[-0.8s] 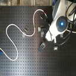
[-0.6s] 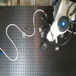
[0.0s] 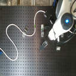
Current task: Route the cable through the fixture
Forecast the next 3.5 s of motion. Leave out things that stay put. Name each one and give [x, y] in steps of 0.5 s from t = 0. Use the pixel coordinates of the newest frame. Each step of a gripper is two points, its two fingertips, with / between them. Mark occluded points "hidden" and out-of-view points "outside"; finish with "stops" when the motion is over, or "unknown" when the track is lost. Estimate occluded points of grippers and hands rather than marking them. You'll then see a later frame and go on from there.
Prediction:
robot's right gripper: [56, 30]/[56, 29] [58, 29]/[58, 28] [59, 28]/[60, 28] [60, 27]/[61, 27] [57, 28]/[58, 28] [56, 27]/[56, 27] [55, 26]/[56, 27] [55, 26]/[56, 26]

